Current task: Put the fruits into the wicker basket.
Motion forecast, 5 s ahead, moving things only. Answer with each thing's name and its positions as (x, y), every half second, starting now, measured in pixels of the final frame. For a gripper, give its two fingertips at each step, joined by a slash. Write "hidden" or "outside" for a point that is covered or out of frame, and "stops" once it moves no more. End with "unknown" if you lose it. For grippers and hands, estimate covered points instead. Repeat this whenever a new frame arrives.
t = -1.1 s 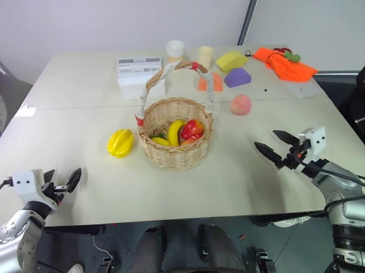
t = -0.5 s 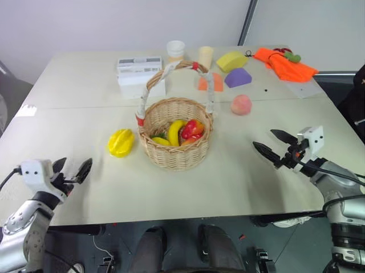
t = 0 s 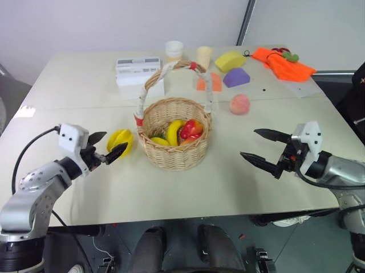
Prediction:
yellow starfruit: (120, 143) (120, 143) (120, 142) (135, 140) (162, 132) (173, 130) (171, 130) stops
pink peach: (240, 105) (240, 105) (240, 105) (240, 105) (240, 105) (241, 104) (243, 102) (248, 101) (245, 107) (186, 116) (156, 119)
wicker basket: (175, 124) (175, 124) (175, 124) (174, 124) (172, 123) (171, 122) (168, 122) (166, 121) stops
left gripper: (107, 133)/(128, 142) (112, 134)/(131, 144) (111, 136)/(129, 147) (124, 135)/(144, 151) (152, 123)/(170, 143) (161, 122)/(176, 145) (160, 123)/(175, 147) (155, 124)/(170, 148) (133, 127)/(149, 148) (114, 135)/(130, 154) (124, 136)/(140, 155)
right gripper: (240, 152)/(254, 131) (221, 158)/(230, 125) (214, 160)/(221, 127) (224, 145)/(234, 117) (231, 125)/(248, 107) (232, 110)/(252, 99) (234, 109)/(252, 98) (238, 108)/(254, 99) (237, 115)/(254, 104) (181, 130)/(195, 108) (185, 127)/(201, 105)

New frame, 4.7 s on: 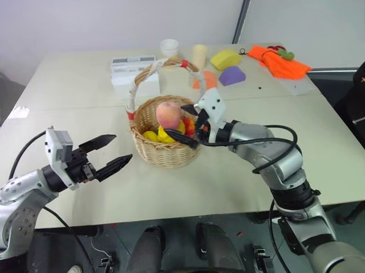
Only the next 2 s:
yellow starfruit: (171, 130) (168, 129) (172, 127) (271, 97) (279, 104)
pink peach: (169, 115) (148, 121) (153, 119) (258, 88) (265, 94)
wicker basket: (167, 121) (163, 121) (169, 118) (278, 86) (284, 94)
left gripper: (116, 136)/(133, 155) (128, 135)/(144, 155) (131, 136)/(147, 156) (147, 126)/(164, 147) (161, 124)/(177, 146)
right gripper: (164, 129)/(181, 107) (198, 125)/(215, 104) (197, 95)/(206, 93) (306, 94)/(311, 83) (315, 96)/(338, 95)

